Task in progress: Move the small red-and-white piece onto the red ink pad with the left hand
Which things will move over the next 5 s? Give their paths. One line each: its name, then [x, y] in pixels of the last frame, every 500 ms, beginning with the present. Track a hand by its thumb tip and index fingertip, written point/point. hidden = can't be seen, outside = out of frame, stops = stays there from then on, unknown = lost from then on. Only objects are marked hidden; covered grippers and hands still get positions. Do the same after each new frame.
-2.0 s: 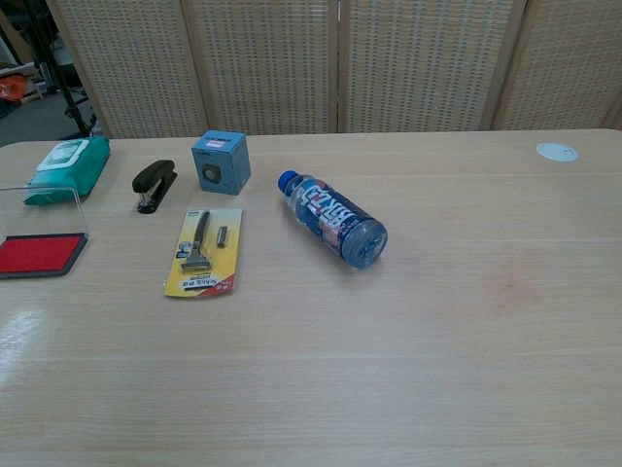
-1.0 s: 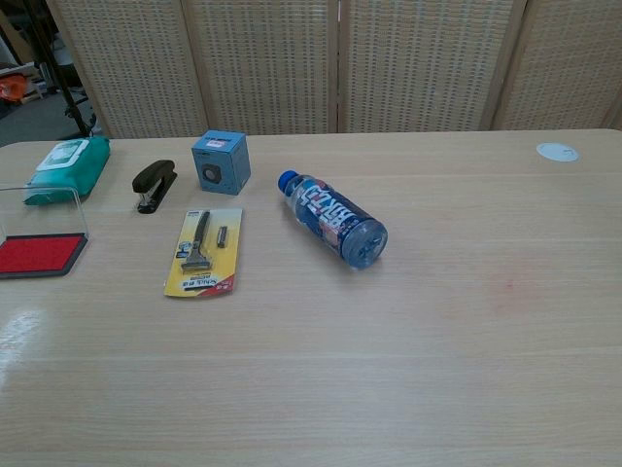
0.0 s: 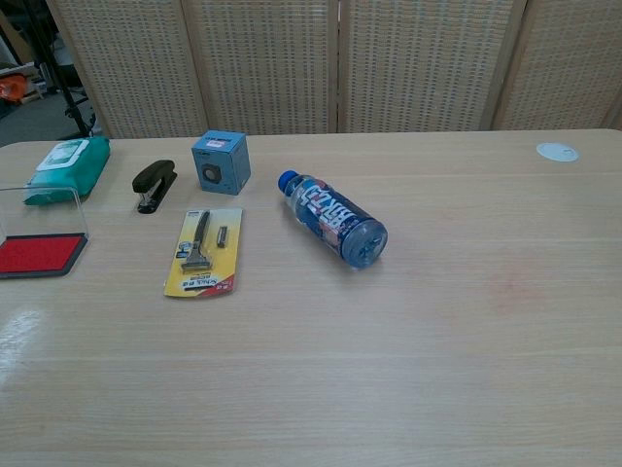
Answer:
red-and-white stamp: hidden hidden hidden hidden hidden hidden hidden [1, 214] [9, 220] [18, 231] [22, 239]

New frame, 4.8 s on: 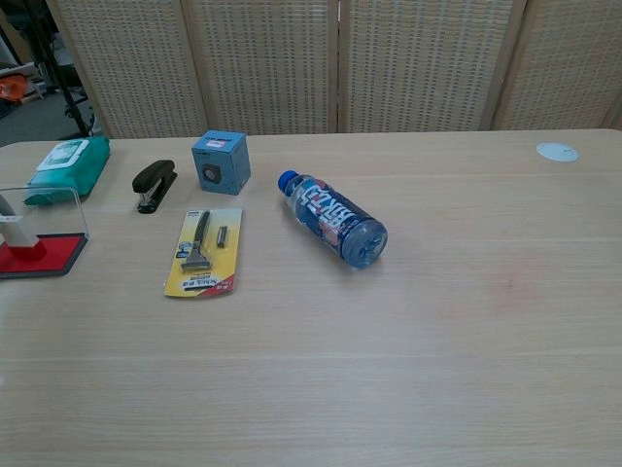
red-and-white stamp: [21, 238] [22, 240] [22, 241] [20, 230] [12, 230] [2, 263] [6, 273] [11, 276] stops
left robot hand: [1, 233]/[14, 219] [3, 233]/[15, 221] [4, 233]/[17, 222] [2, 223]/[13, 210] [0, 208]/[7, 195] outside outside outside outside outside outside

